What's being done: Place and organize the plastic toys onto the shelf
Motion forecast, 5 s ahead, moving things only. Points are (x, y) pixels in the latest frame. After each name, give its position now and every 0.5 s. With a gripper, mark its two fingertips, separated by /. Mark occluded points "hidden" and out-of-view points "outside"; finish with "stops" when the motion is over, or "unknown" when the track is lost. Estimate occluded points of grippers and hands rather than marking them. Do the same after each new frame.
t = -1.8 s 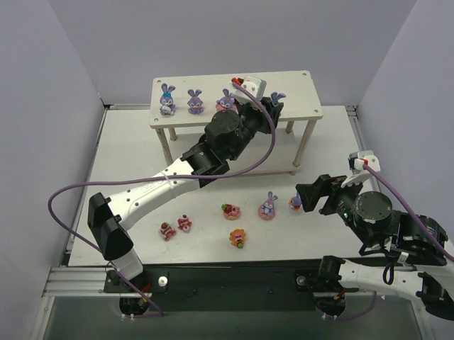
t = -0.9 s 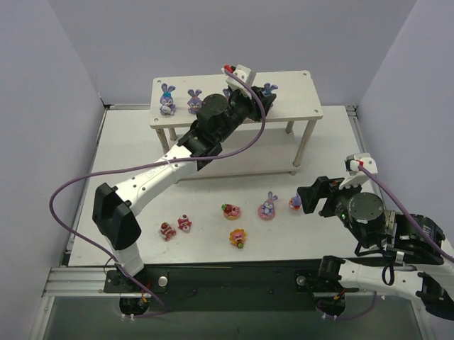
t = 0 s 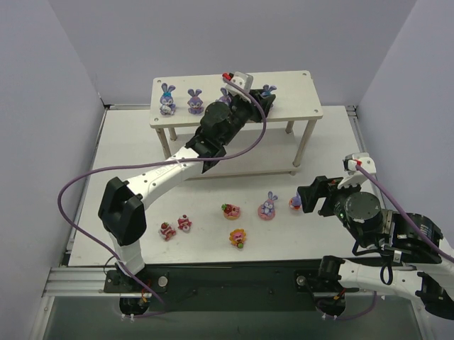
robot's left gripper: (264, 90)/(274, 94) (263, 91)/(274, 95) (262, 92)/(275, 96) (262, 93)/(281, 99) (257, 97)/(281, 105) (242, 107)/(267, 116) (193, 154)/(215, 160) (174, 177)/(196, 180) (172, 178)/(194, 180) stops
robot's right gripper: (297, 188)/(319, 184) (300, 188)/(321, 185) (301, 188)/(322, 185) (301, 189)/(322, 186) (292, 190)/(317, 186) (296, 178)/(320, 178) (286, 117)/(292, 118) (278, 111)/(280, 111) (269, 116)/(271, 116) (266, 113)/(268, 113) (263, 113)/(268, 113)

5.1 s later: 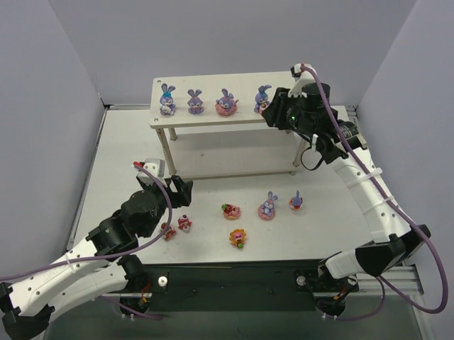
purple bunny on pink donut: (267, 207) (267, 207) (267, 207) (267, 207) hidden hidden hidden hidden hidden (265, 189) (241, 198)
robot's left gripper: (169, 179)/(191, 181) (170, 180)/(194, 182) (174, 184)/(199, 187) (168, 187)/(193, 190) (165, 188)/(190, 190) (164, 188)/(189, 190) (163, 187)/(189, 190) (164, 188)/(189, 190) (164, 188)/(189, 190) (165, 188)/(190, 190) (189, 191)/(212, 198)
robot's right gripper: (263, 113)/(269, 113) (273, 161)/(294, 161) (258, 206)/(279, 209) (255, 210)/(276, 214) (261, 210)/(266, 211) (256, 205)/(265, 205) (257, 201)/(271, 202) (265, 193)/(273, 194) (270, 192)/(273, 193) (270, 191)/(273, 192) (252, 197)/(254, 196)

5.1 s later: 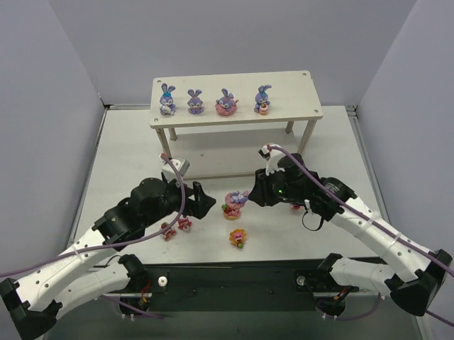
purple bunny on pink donut: (238, 199) (243, 198) (257, 196) (269, 166) (281, 135) (286, 114) (285, 100) (282, 99) (282, 99) (285, 99) (286, 99)
robot's left gripper: (194, 191)/(215, 200) (214, 187)/(224, 195) (217, 183)/(228, 183) (211, 183)/(225, 183) (204, 183)/(220, 183) (201, 183)/(218, 183) (201, 182)/(217, 182) (200, 182)/(217, 181) stops
robot's right gripper: (250, 197)/(252, 195) (255, 192)/(257, 190) (256, 178)/(257, 177) (259, 172)/(260, 171) (285, 120)/(286, 119) (303, 87)/(305, 87) (295, 83)/(296, 83) (291, 82)/(292, 82) (290, 83)/(291, 82) (292, 82)/(296, 81) (289, 81)/(301, 75)

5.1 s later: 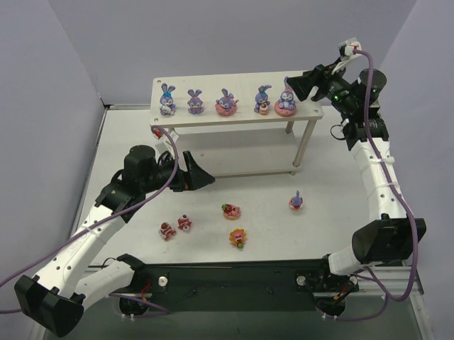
purple bunny in sundae cup: (296, 202) (296, 202) (296, 202) (296, 202) (296, 202) (271, 189) (249, 189) (239, 201) (238, 205) (236, 197) (223, 169)
robot's left gripper: (197, 180)/(214, 178) (184, 175)/(203, 174) (180, 173)/(200, 173) (177, 174)/(197, 174) (176, 175)/(196, 175) (180, 178)/(200, 179) (207, 176)/(215, 189) (235, 193)/(232, 213) (240, 203)/(238, 218) (242, 203)/(243, 215) (219, 167)/(228, 178)
robot's right gripper: (289, 78)/(302, 73) (311, 104)/(328, 105) (299, 178)/(316, 185) (295, 192)/(309, 199) (294, 192)/(300, 195) (287, 189)/(288, 189) (257, 170)/(257, 169) (243, 186)/(243, 186) (242, 187)/(242, 187) (241, 187)/(245, 181) (237, 167)/(251, 157)

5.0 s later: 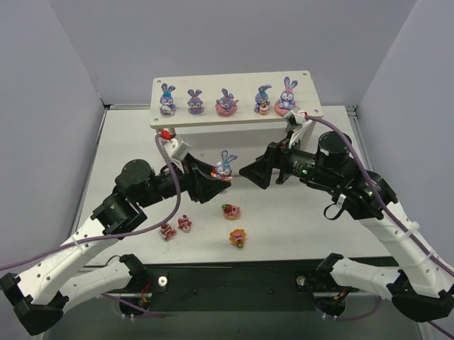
purple bunny in sundae cup: (223, 170) (217, 155) (215, 153) (213, 150) (214, 147) (231, 148) hidden hidden (315, 92) (312, 91) (310, 91)
robot's left gripper: (222, 171)/(231, 183) (216, 155)/(228, 166) (214, 151)/(227, 162) (208, 147)/(223, 156) (208, 147)/(222, 156) (194, 145)/(217, 162) (185, 155)/(208, 170) (185, 158)/(208, 172) (183, 160)/(207, 172) stops
robot's right gripper: (240, 170)/(253, 160) (213, 152)/(230, 144) (213, 142)/(226, 139) (205, 147)/(219, 144) (209, 145)/(215, 143) (226, 139)/(234, 136) (301, 102)/(312, 101) (321, 91)/(331, 90) (311, 90)/(320, 89) (307, 88)/(316, 86) (307, 87)/(315, 85)

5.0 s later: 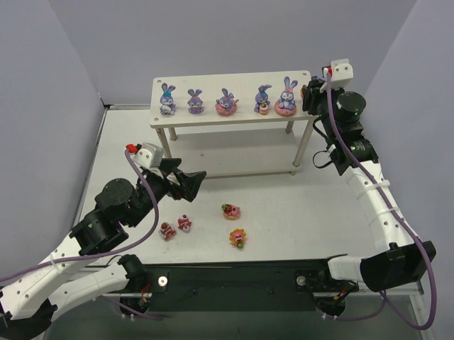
robot's left gripper: (180, 160)/(205, 172) (180, 161)/(205, 172) (180, 161)/(204, 172) (178, 161)/(203, 172) (149, 161)/(176, 162) (137, 174)/(164, 169) (153, 199)/(177, 199) (166, 214)/(187, 216) (158, 213)/(178, 217) stops
robot's right gripper: (307, 87)/(315, 85) (304, 89)/(318, 87) (298, 91)/(324, 87) (306, 88)/(338, 85) (290, 143)/(314, 135) (242, 213)/(262, 203) (235, 238)/(253, 227) (228, 243)/(249, 232) (229, 239)/(245, 232) (233, 233)/(246, 228) (257, 188)/(271, 187)

